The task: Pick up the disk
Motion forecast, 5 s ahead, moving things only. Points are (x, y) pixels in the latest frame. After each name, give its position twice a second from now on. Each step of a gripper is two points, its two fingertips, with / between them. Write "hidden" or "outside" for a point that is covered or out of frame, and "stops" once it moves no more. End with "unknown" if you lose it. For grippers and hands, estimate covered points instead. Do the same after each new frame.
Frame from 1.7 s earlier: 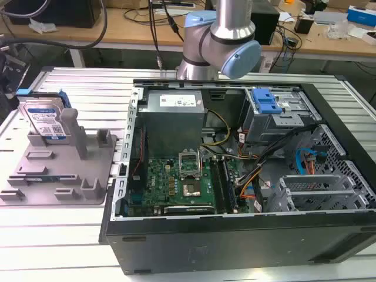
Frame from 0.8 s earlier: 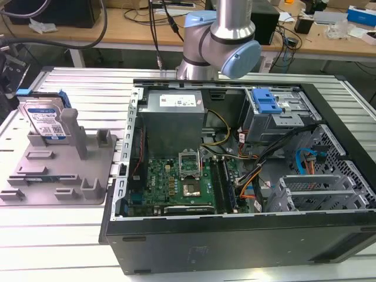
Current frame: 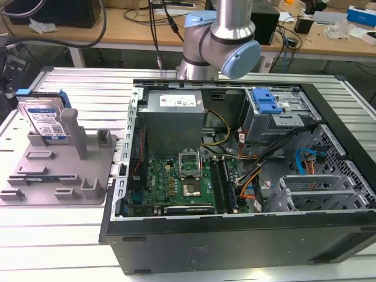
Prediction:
black two-finger gripper: (15, 107)/(4, 112) (14, 108)/(4, 110) (13, 109)/(5, 109) (12, 109)/(6, 107) (11, 109)/(9, 105) (11, 109)/(11, 104) (9, 110)/(13, 103) (9, 110)/(15, 102) (8, 110)/(17, 102) stops

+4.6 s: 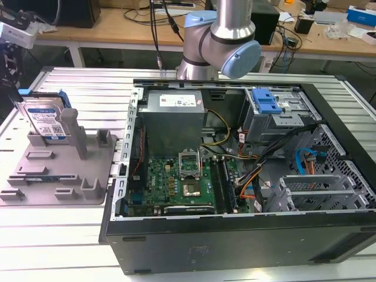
black two-finger gripper: (7, 110)/(19, 101) (7, 109)/(19, 101) (7, 109)/(19, 100) (7, 108)/(18, 100) (6, 106)/(18, 98) (7, 102)/(18, 93) (8, 98)/(18, 88) (9, 97)/(18, 87) (10, 96)/(19, 86) stops

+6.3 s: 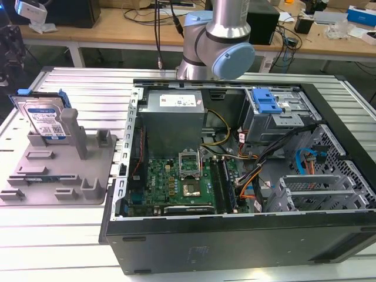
black two-finger gripper: (12, 95)/(21, 83) (14, 96)/(22, 85) (16, 98)/(24, 87) (17, 100)/(26, 88) (19, 101)/(27, 90) (20, 103)/(29, 91) (21, 105)/(30, 92) (22, 106)/(31, 94) (23, 108)/(32, 95) stops

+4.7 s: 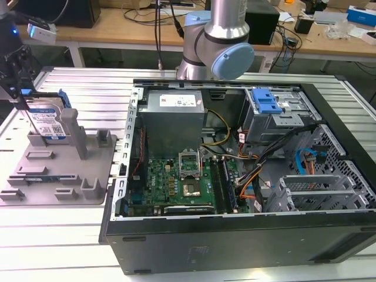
hard disk in blue caddy: (47, 116) (47, 116) (47, 116) (47, 116) (47, 116) (47, 116) (47, 116) (47, 116) (47, 115) (44, 110) (40, 102)
black two-finger gripper: (25, 110)/(33, 97) (25, 110)/(33, 98) (26, 110)/(32, 99) (26, 110)/(32, 100) (27, 110)/(32, 100) (27, 110)/(31, 101) (28, 110)/(31, 102) (28, 110)/(31, 102) (27, 109)/(30, 100) (23, 102)/(27, 94) (18, 93)/(22, 85)

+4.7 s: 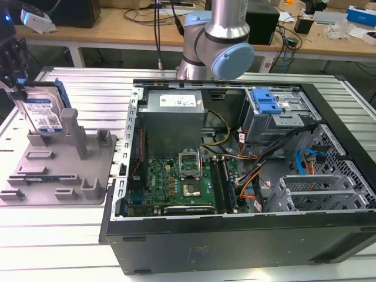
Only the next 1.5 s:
hard disk in blue caddy: (43, 107) (38, 98) (33, 86) (27, 74)
black two-finger gripper: (22, 100)/(26, 92) (15, 88)/(20, 80) (8, 74)/(12, 66) (0, 59)/(4, 51)

